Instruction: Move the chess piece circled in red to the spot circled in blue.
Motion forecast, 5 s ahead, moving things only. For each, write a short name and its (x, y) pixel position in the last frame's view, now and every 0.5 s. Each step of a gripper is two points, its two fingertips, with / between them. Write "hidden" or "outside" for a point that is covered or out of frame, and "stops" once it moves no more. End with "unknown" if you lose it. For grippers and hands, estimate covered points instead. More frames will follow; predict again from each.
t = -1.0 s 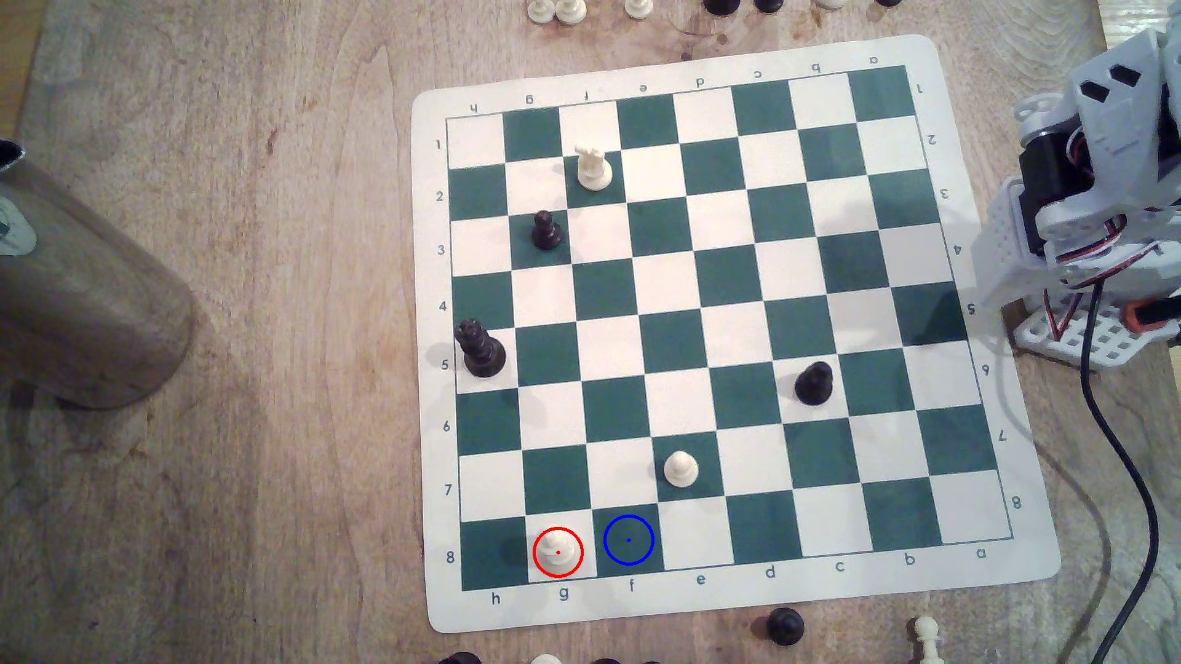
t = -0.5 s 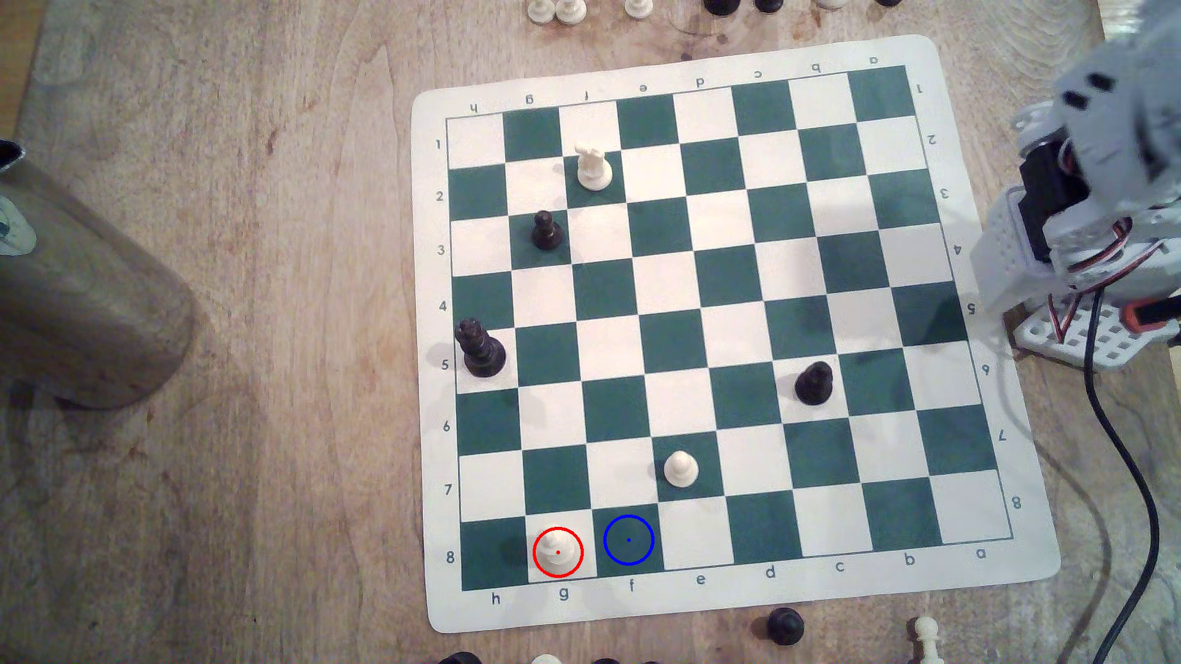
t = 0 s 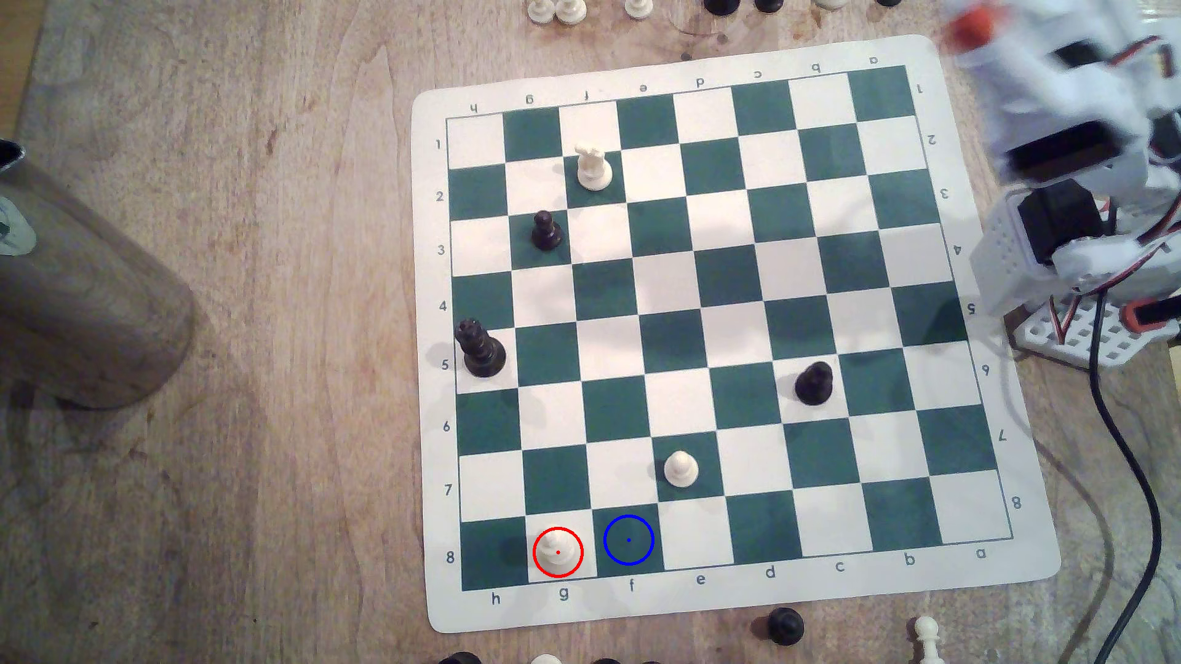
white chess piece: (557, 550) (557, 550) (557, 550) (557, 550) (557, 550) (557, 550) (557, 550) (558, 549) (559, 548) (569, 542) (593, 529)
gripper: (896, 4)/(896, 5) (681, 202)/(681, 203) (615, 400)/(619, 409) (570, 466)/(581, 495) (548, 494)/(562, 533) (576, 511)/(591, 547) (569, 521)/(584, 561) (547, 533)/(561, 573) (547, 535)/(553, 550) (534, 536)/(540, 551) (605, 502)/(612, 518)

